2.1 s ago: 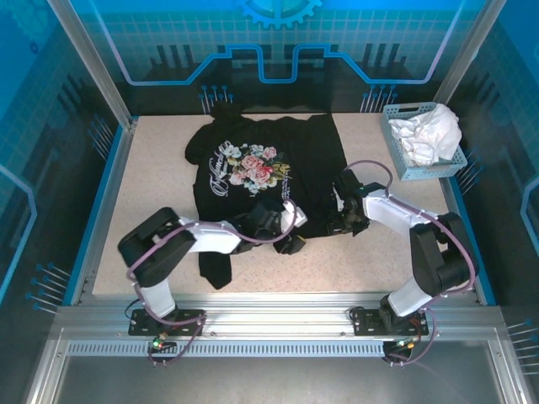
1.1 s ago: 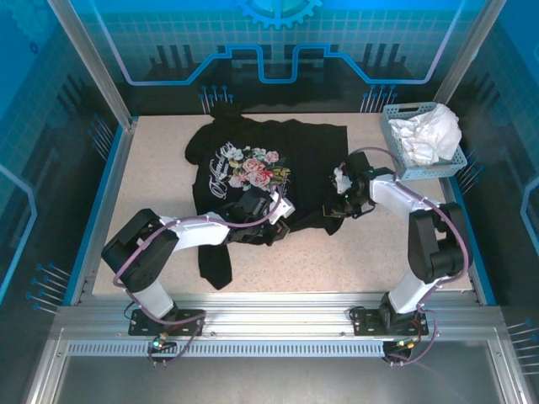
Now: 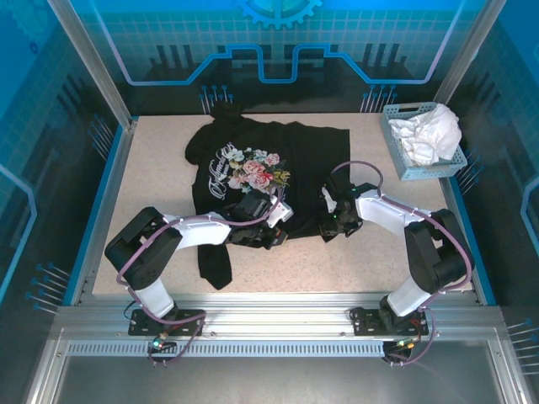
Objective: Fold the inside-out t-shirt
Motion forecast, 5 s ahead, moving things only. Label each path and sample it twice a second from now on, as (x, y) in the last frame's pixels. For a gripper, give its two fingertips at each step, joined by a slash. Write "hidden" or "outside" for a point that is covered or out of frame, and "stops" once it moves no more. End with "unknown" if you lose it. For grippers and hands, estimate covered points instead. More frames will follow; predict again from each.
black floral-print t-shirt: (264, 184) (264, 184) (265, 180) (268, 178) (271, 180) (270, 178) (270, 178) (270, 178) (270, 178) (270, 178) (277, 179)
robot's left gripper: (285, 237)/(285, 237) (285, 237)/(285, 237) (247, 218)/(261, 221) (202, 244)/(221, 238) (209, 250)/(221, 247) (217, 224)/(221, 224) (190, 231)/(208, 225) (187, 256)/(200, 248) (193, 261)/(201, 256) (196, 255)/(196, 255) (143, 160)/(143, 160)
robot's right gripper: (326, 231)/(332, 230) (331, 229)/(331, 229) (362, 201)/(362, 202) (374, 192)/(375, 192) (381, 185)/(382, 185) (378, 185)/(378, 185) (372, 185)/(373, 186) (371, 184)/(371, 184) (370, 182)/(370, 183) (371, 182)/(371, 182) (403, 148)/(403, 148)

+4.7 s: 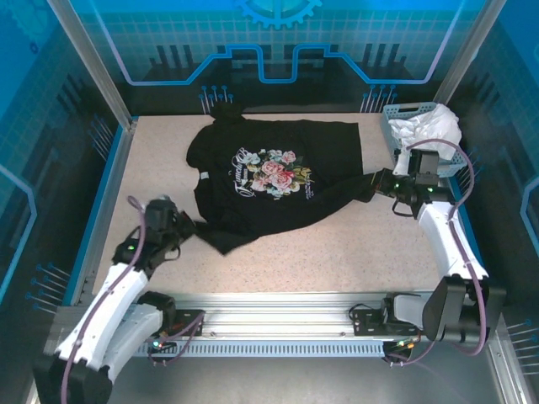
black floral-print t-shirt: (270, 176) (281, 182) (288, 178) (264, 162) (251, 193) (267, 197) (261, 194) stops
robot's left gripper: (189, 223)/(189, 223) (102, 143)/(102, 143) (136, 83)/(136, 82) (81, 49)/(82, 49) outside (120, 10)/(121, 10) (186, 104)/(198, 99) (187, 133)/(198, 120) (190, 181)/(201, 167) (184, 167)/(192, 152) (186, 156)/(194, 141)
robot's right gripper: (376, 179)/(376, 179) (435, 139)/(436, 139) (416, 111)/(416, 111) (439, 89)/(440, 89) (521, 139)/(522, 139) (429, 85)/(429, 85) (347, 108)/(355, 108) (346, 155)/(359, 156) (329, 187)/(339, 191) (322, 155)/(330, 162) (335, 151)/(340, 159)

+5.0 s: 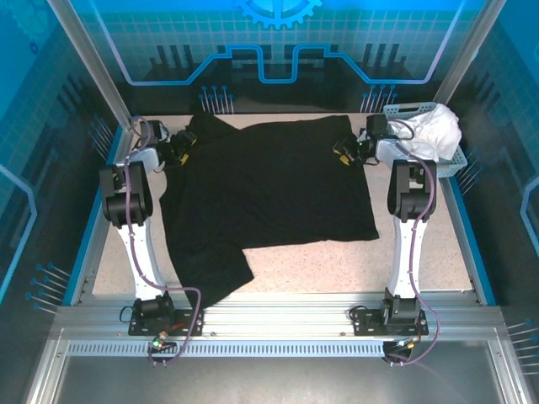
black floral-print t-shirt: (261, 191) (269, 183) (269, 184) (269, 184) (269, 184) (269, 184) (269, 184) (268, 185) (268, 185) (270, 175) (272, 167)
robot's left gripper: (187, 156)/(194, 141) (200, 145)/(209, 131) (199, 157)/(210, 142) (213, 195)/(228, 185) (209, 207)/(225, 197) (199, 245)/(215, 236) (191, 287)/(211, 277) (193, 292)/(202, 289) (200, 282)/(200, 282) (186, 219)/(187, 219) (181, 181)/(182, 181)
robot's right gripper: (335, 151)/(341, 159) (347, 149)/(355, 157) (364, 193)/(378, 199) (380, 230)/(391, 236) (378, 233)/(385, 237) (379, 229)/(379, 229) (377, 224)/(377, 224) (376, 223)/(376, 223) (377, 228)/(377, 229) (379, 204)/(380, 204) (377, 185)/(377, 185)

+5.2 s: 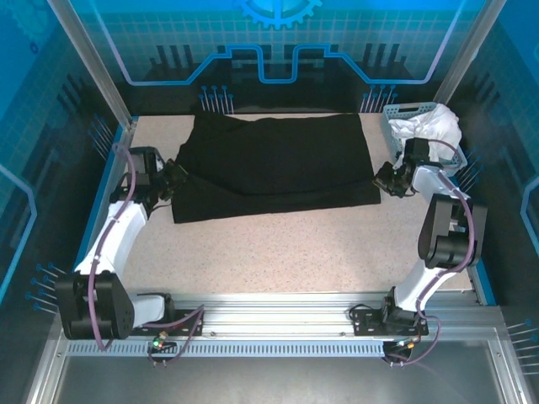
black floral-print t-shirt: (272, 166) (272, 163) (272, 161) (273, 163) (277, 173) (279, 185) stops
robot's left gripper: (182, 174)/(182, 174) (183, 162)/(183, 162) (178, 159)/(188, 149) (196, 195)/(206, 183) (199, 215)/(209, 203) (201, 212)/(212, 201) (206, 212)/(218, 202) (206, 213)/(218, 203) (210, 212)/(222, 201) (213, 216)/(224, 210) (217, 217)/(222, 214)
robot's right gripper: (376, 183)/(376, 183) (365, 160)/(366, 160) (364, 157)/(371, 161) (352, 180)/(359, 182) (362, 208)/(370, 210) (350, 207)/(363, 208) (348, 199)/(358, 201) (353, 180)/(362, 183) (344, 188)/(354, 190) (332, 190)/(342, 191) (332, 190)/(343, 191)

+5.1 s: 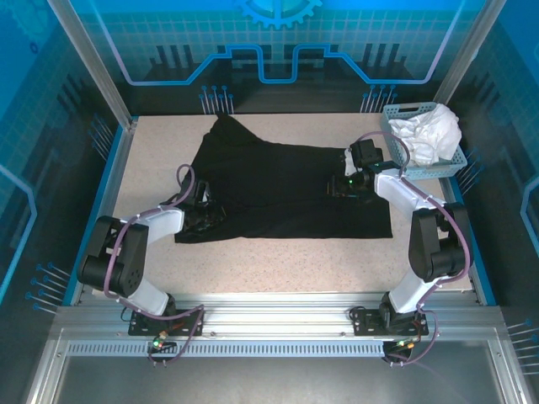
robot's left gripper: (218, 217)/(221, 215) (219, 211)/(219, 211) (217, 201)/(218, 201) (231, 168)/(237, 166) (207, 178)/(219, 174) (224, 177)/(237, 175) (230, 182)/(240, 181) (235, 181)/(237, 181) (238, 179)/(238, 179) (249, 171)/(252, 171) (229, 179)/(245, 179)
robot's right gripper: (332, 190)/(343, 191) (332, 190)/(343, 191) (333, 190)/(344, 191) (333, 190)/(344, 191) (333, 192)/(344, 193) (333, 192)/(344, 193) (333, 192)/(344, 193) (333, 192)/(344, 193) (333, 192)/(344, 193) (333, 193)/(344, 194) (342, 198)/(353, 200)

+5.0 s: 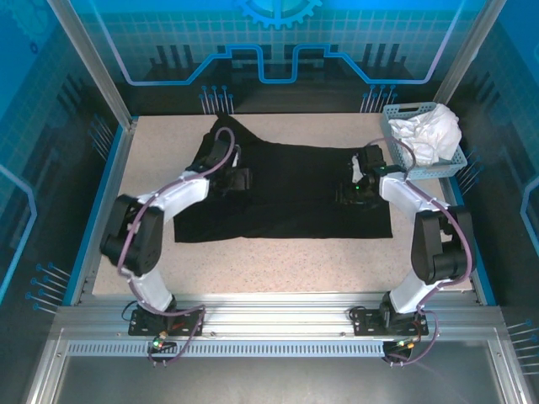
black floral-print t-shirt: (279, 188) (280, 189) (278, 204) stops
robot's left gripper: (230, 179)/(245, 179) (204, 219)/(216, 211) (194, 230)/(206, 220) (201, 192)/(214, 181) (204, 192)/(217, 182) (204, 191)/(217, 181) (205, 183)/(219, 173) (205, 181)/(219, 171) (206, 171)/(221, 163) (214, 153)/(227, 147) (207, 183)/(221, 176)
robot's right gripper: (341, 198)/(353, 199) (355, 219)/(365, 224) (358, 234)/(370, 242) (370, 164)/(387, 170) (372, 162)/(387, 163) (373, 164)/(380, 164) (376, 166)/(376, 166) (381, 160)/(381, 160) (375, 157)/(376, 157) (371, 155)/(371, 155) (369, 156)/(370, 156)

